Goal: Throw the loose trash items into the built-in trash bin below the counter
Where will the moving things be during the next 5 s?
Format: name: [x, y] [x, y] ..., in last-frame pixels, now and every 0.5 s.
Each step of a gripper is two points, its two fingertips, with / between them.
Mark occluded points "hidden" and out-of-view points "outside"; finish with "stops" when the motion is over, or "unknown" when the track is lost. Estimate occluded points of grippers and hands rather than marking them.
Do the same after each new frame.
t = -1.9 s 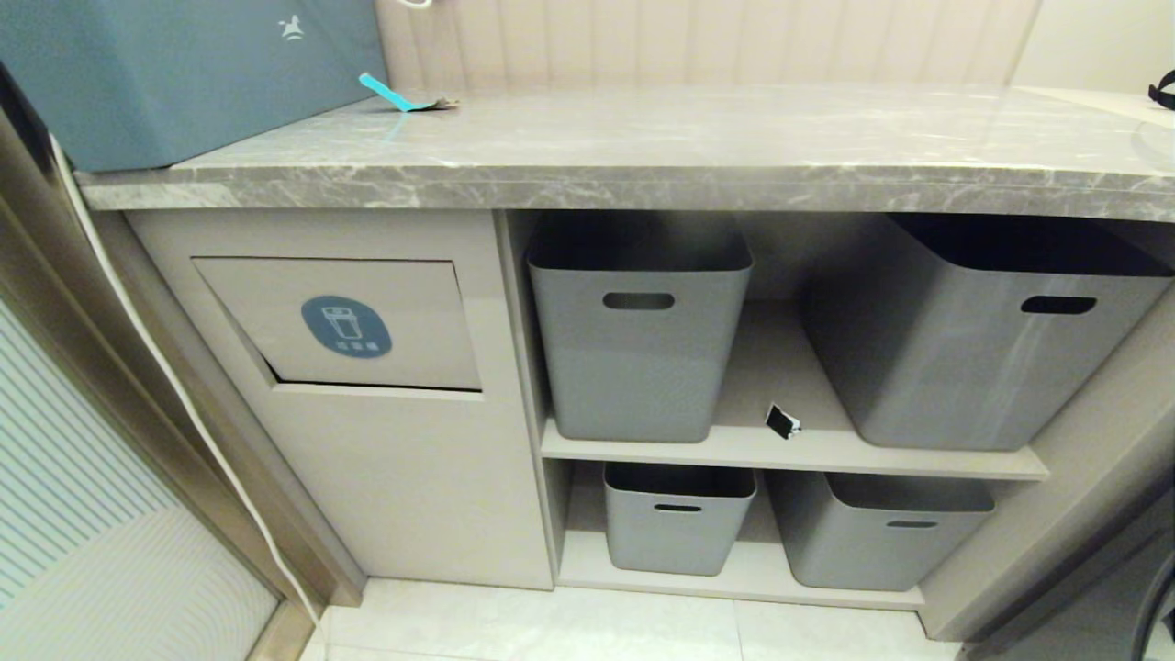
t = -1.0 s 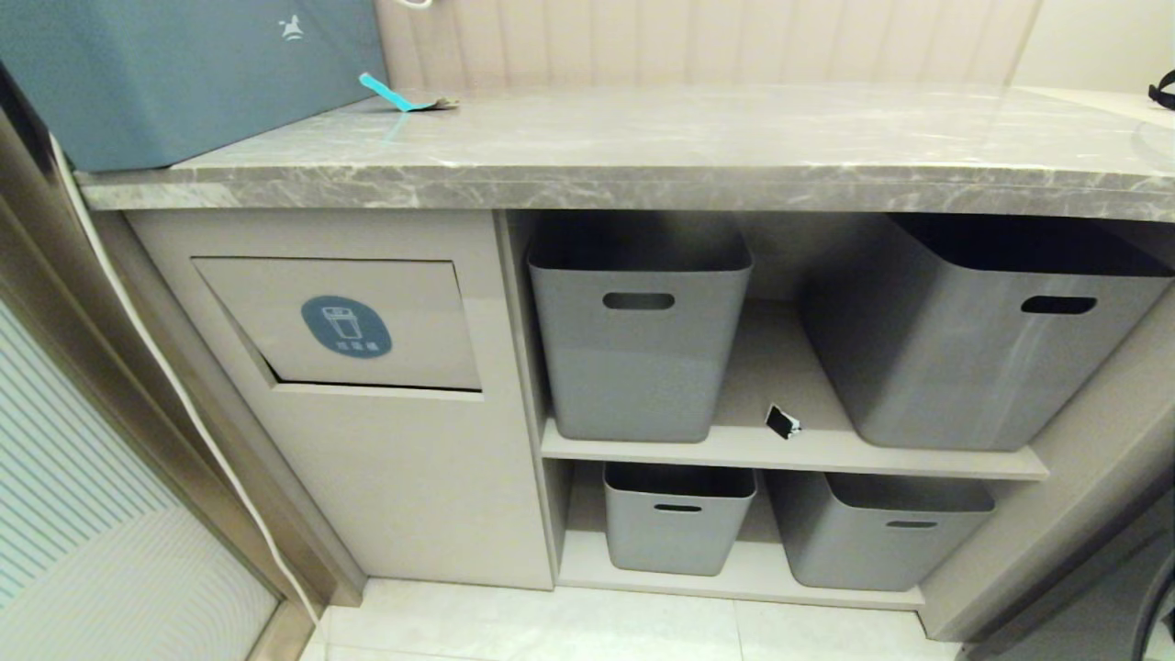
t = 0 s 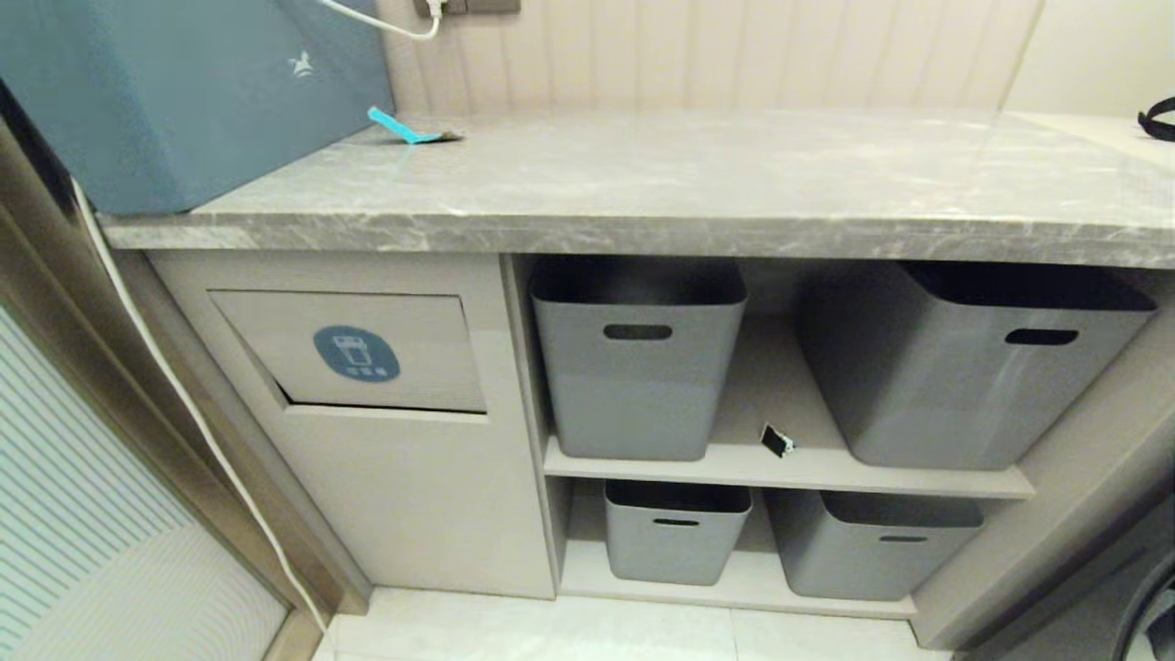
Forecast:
blue cardboard scrap: [411, 130] [427, 189] [441, 239] [450, 274] [459, 309] [464, 325] stops
black and white scrap: [777, 442] [765, 474] [756, 499] [750, 519] [743, 538] [740, 547] stops
trash bin flap with blue logo: [354, 353] [376, 397] [393, 433] [404, 460] [416, 487] [422, 500] stops
robot's left gripper: outside outside outside outside outside outside [14, 400]/[17, 400] [325, 255]/[327, 255] [415, 281]/[417, 281] [438, 309]/[440, 309] [443, 307]/[445, 308]

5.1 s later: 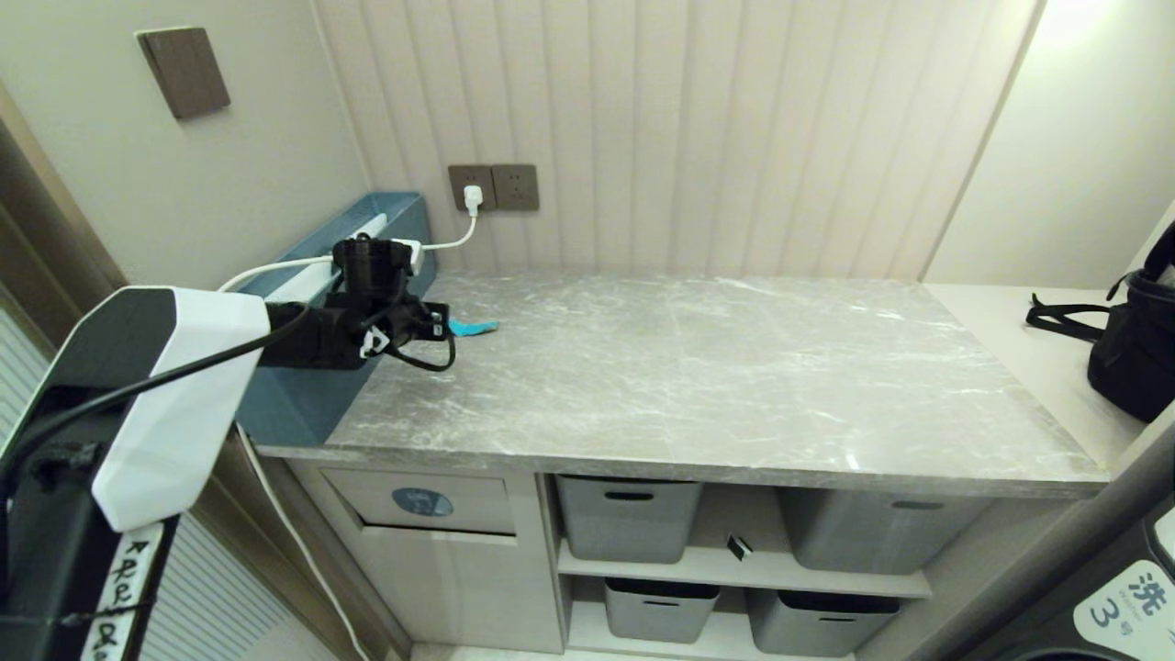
blue cardboard scrap: [463, 327] [463, 327] [463, 327] [463, 327] [447, 359] [440, 374] stops
black and white scrap: [740, 547] [740, 547] [740, 547] [740, 547] [750, 593] [755, 614] stops
trash bin flap with blue logo: [422, 501] [422, 501] [422, 501] [422, 501] [403, 553] [394, 576] stops
robot's left gripper: [443, 308]/[445, 308] [439, 274]/[441, 275] [373, 303]/[376, 304] [288, 321]/[291, 322] [271, 319]/[274, 320] [317, 337]/[319, 338] [394, 321]/[396, 321] [425, 356]/[427, 356] [418, 348]/[420, 348] [406, 335]/[443, 335] [401, 351]/[457, 348]

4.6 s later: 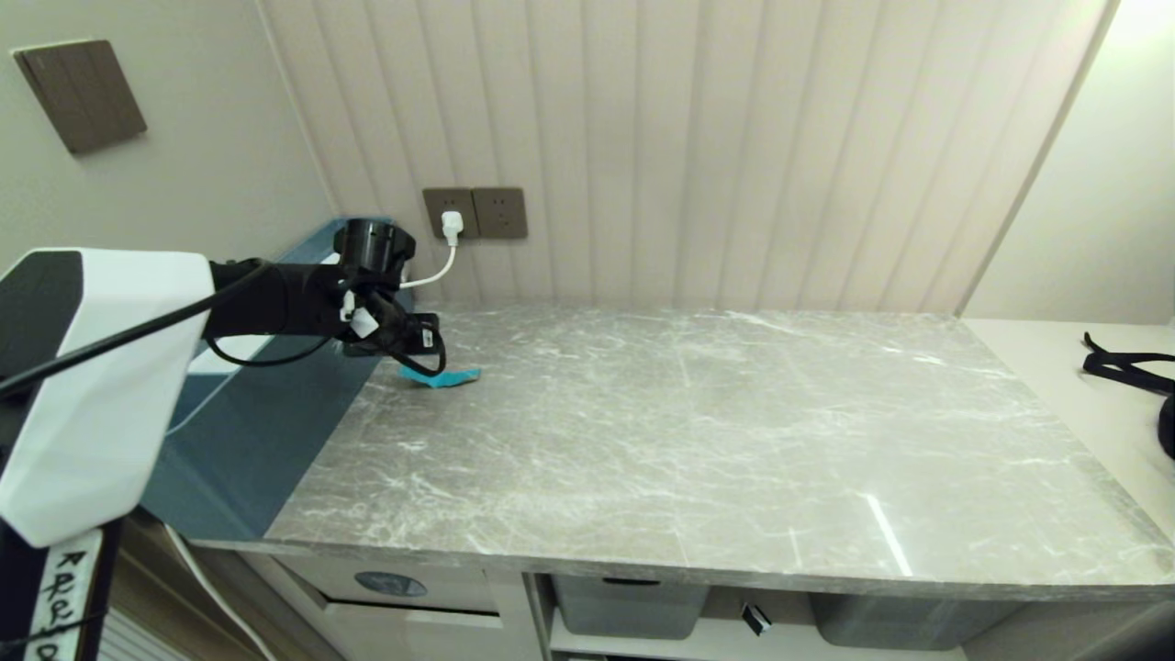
blue cardboard scrap: [439, 376] [439, 376] [439, 376] [439, 376] [441, 376] [442, 363] [436, 324] [392, 253] [211, 226] [66, 367] [142, 544]
robot's left gripper: [407, 340]/[449, 340] [403, 355]/[461, 350] [401, 365]/[464, 357] [405, 362]/[468, 353] [411, 367]/[466, 360] [442, 369]/[443, 368] [441, 346]/[443, 346] [403, 243]/[406, 243] [161, 127]/[164, 127] [16, 426]/[20, 426] outside

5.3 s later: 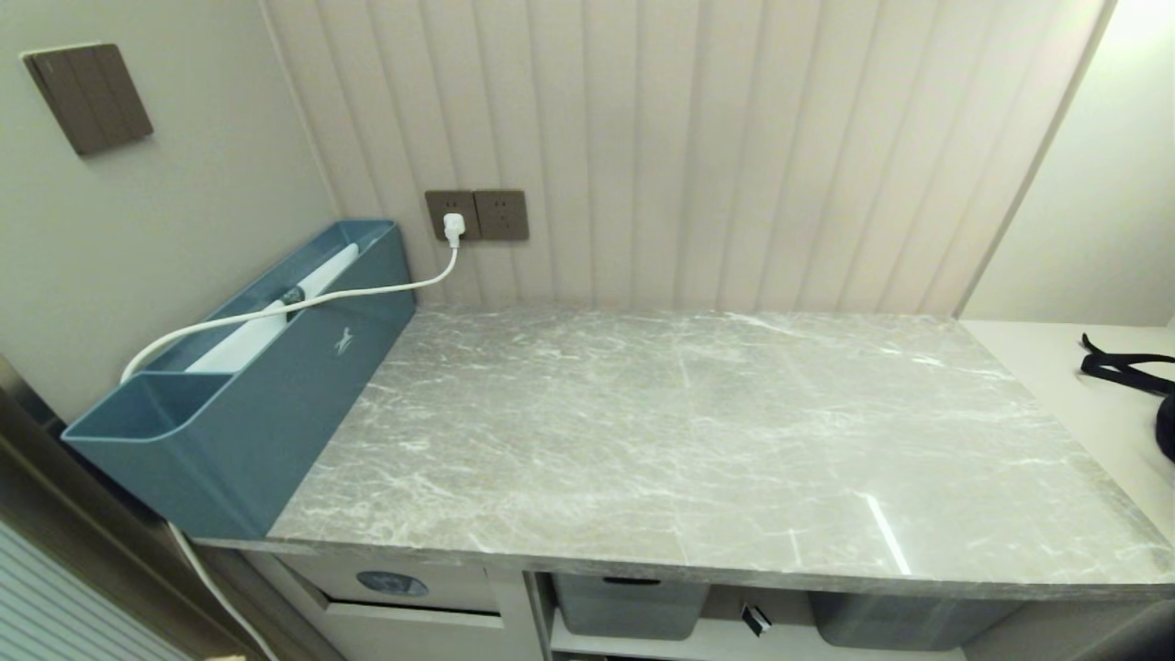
blue cardboard scrap: [193, 659] [185, 659] [176, 659] [169, 659] [169, 659] [169, 659] [169, 659] [169, 659] [163, 659] [154, 659] [160, 638]
black and white scrap: [756, 619] [756, 619] [756, 619] [757, 618] [762, 606] [768, 593] [779, 571] [792, 547] [802, 527] [809, 510] [815, 498]
trash bin flap with blue logo: [391, 582] [391, 582] [391, 582] [390, 581] [379, 563] [368, 545] [346, 512] [320, 474] [300, 444] [284, 419] [272, 399]

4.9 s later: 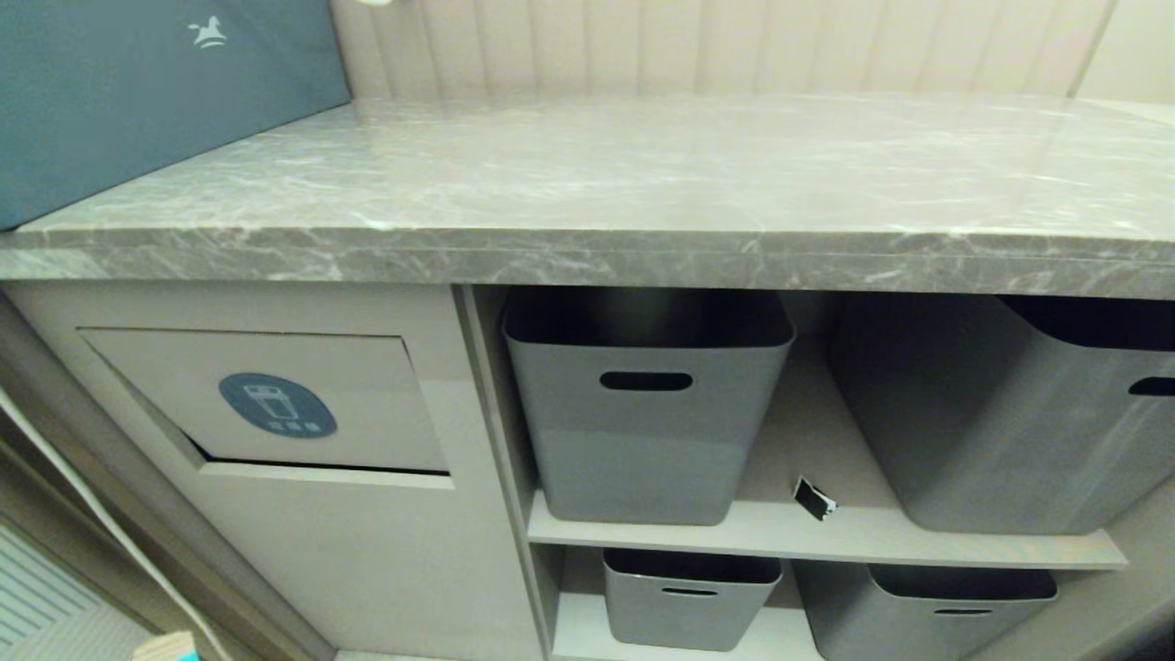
blue cardboard scrap: [147, 659] [194, 576] [242, 490] [270, 423] [274, 415] [322, 455] hidden hidden hidden hidden hidden
trash bin flap with blue logo: [272, 400] [273, 397] [275, 393] [280, 385] [286, 378] [288, 375] [288, 375] [274, 394] stops
robot's left gripper: outside [65, 570]/[68, 570] [258, 449]/[261, 448] [284, 426]/[286, 426] [299, 417]/[301, 416] [298, 402]/[318, 392] [284, 415]/[333, 391] [235, 434]/[282, 413] [171, 460]/[174, 459] outside outside

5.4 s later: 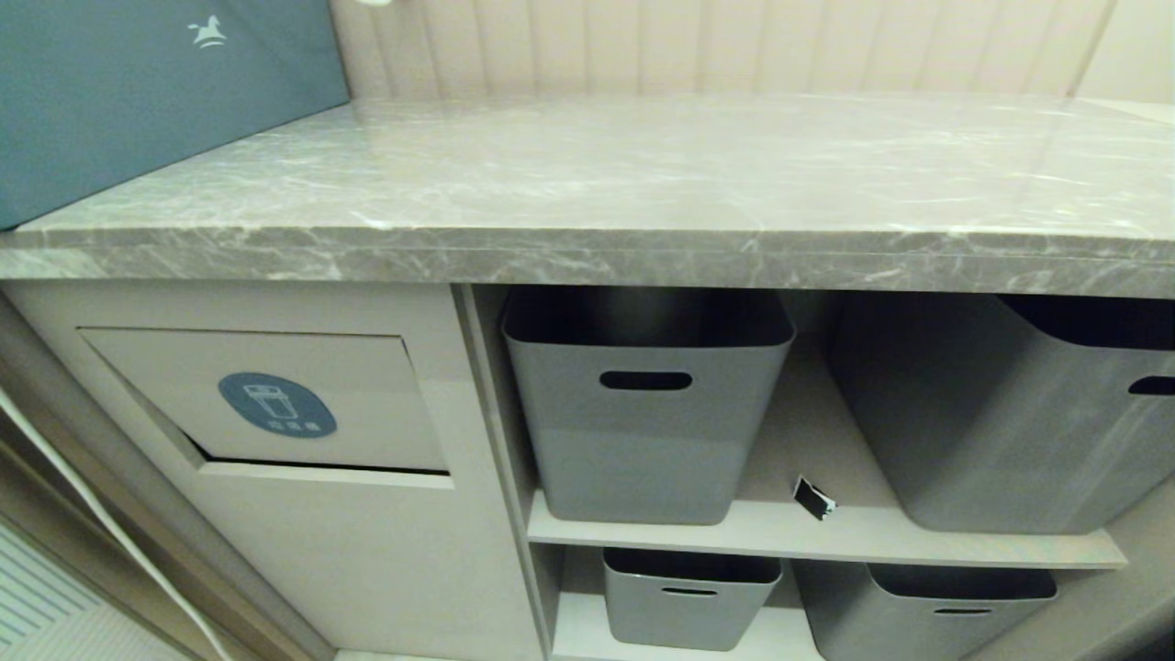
robot's right gripper: outside outside outside [1150, 631]/[1154, 629] [973, 566]/[976, 564] [896, 552]/[908, 545] [813, 552]/[859, 527] [789, 526]/[849, 502] [781, 502]/[849, 480] [779, 507]/[848, 486] [801, 495]/[813, 491]

